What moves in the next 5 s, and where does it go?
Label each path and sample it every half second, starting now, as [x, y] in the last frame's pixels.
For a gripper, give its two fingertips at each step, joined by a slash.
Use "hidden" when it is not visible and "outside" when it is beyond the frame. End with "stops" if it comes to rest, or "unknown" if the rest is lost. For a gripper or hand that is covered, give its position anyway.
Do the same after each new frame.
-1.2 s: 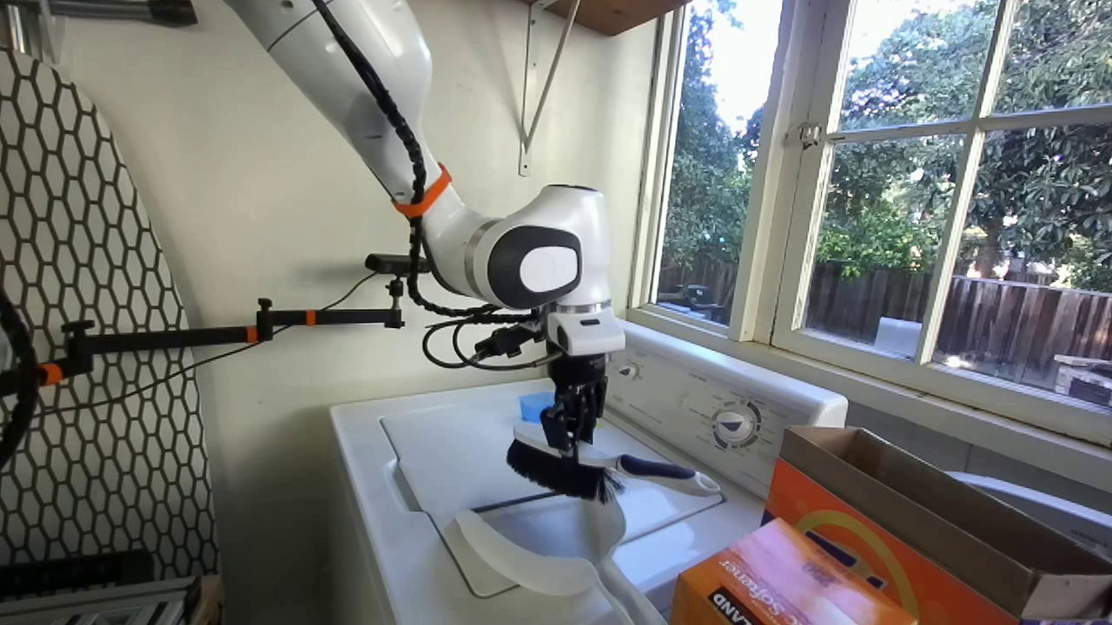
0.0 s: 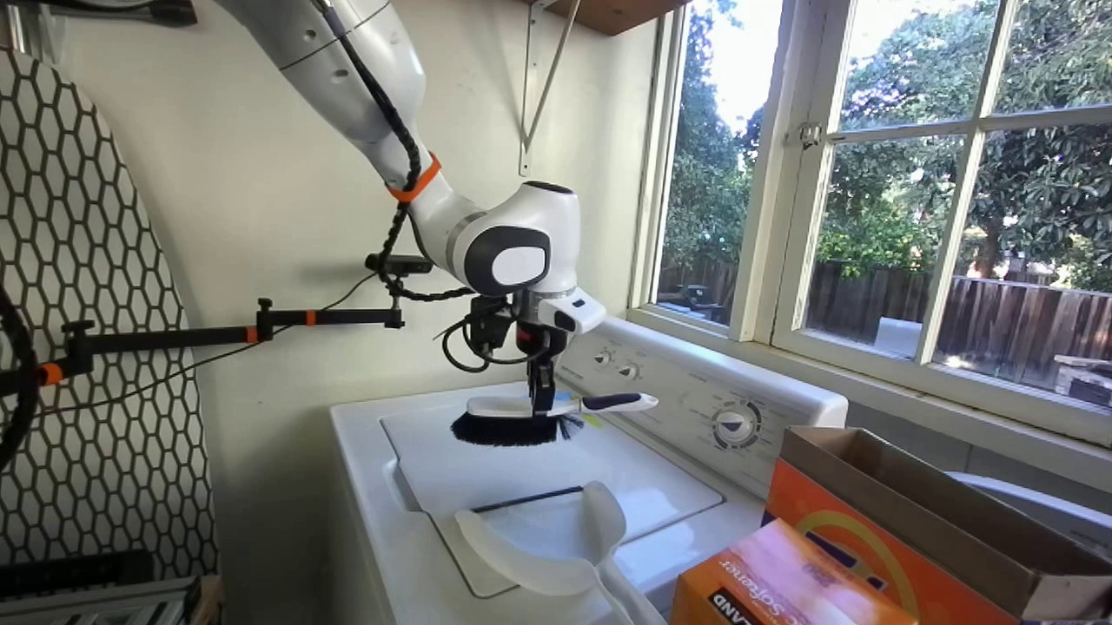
white hand brush with black bristles: [533, 418] [527, 433] [519, 443] [529, 454] [542, 465] [551, 466] [552, 447] [521, 428] [504, 446] [510, 456] [530, 454]
gripper: [539, 423]/[536, 408] [541, 435]/[532, 422] [536, 444]/[525, 432] [543, 459]/[532, 446] [558, 468]/[546, 455] [570, 468]/[557, 455] [574, 446]/[560, 435] [538, 429]/[527, 417] [515, 452]/[506, 437] [521, 467]/[512, 451] [548, 476]/[537, 460]

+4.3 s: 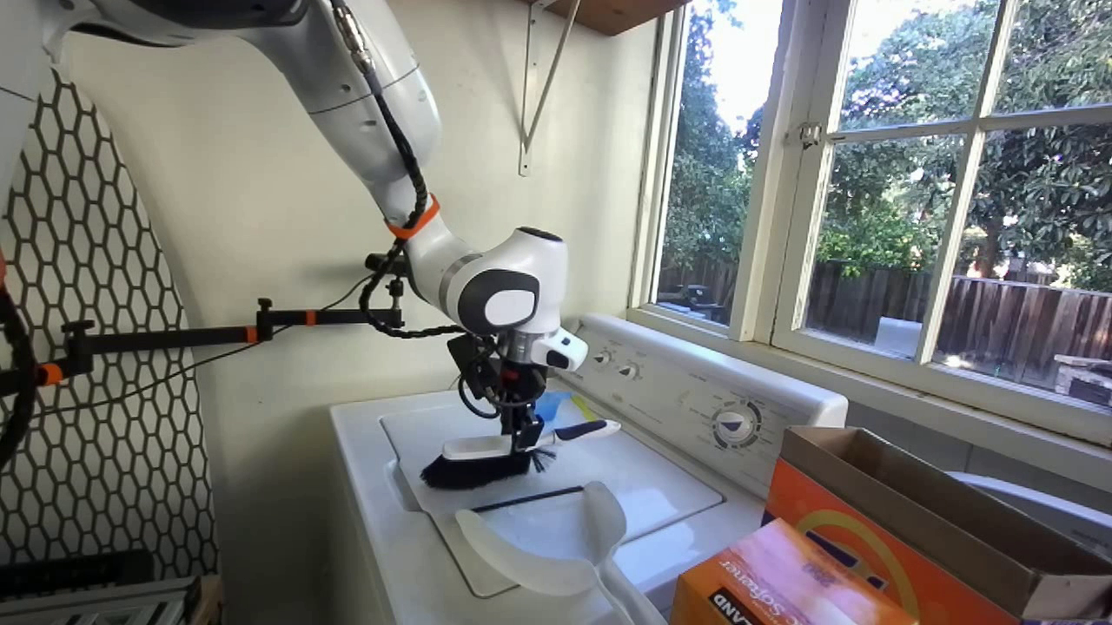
white hand brush with black bristles: [500, 457] [521, 455] [541, 454] [549, 454] [550, 456] [551, 458] [553, 451] [556, 441] [552, 430] [544, 423] [543, 431]
gripper: [516, 459]/[507, 444] [534, 474]/[525, 458] [560, 469]/[548, 455] [556, 434]/[545, 421] [536, 426]/[528, 411] [552, 449]/[543, 433] [581, 479]/[569, 464] [590, 459]/[577, 445] [579, 427]/[567, 415] [569, 422]/[558, 409] [570, 430]/[559, 418]

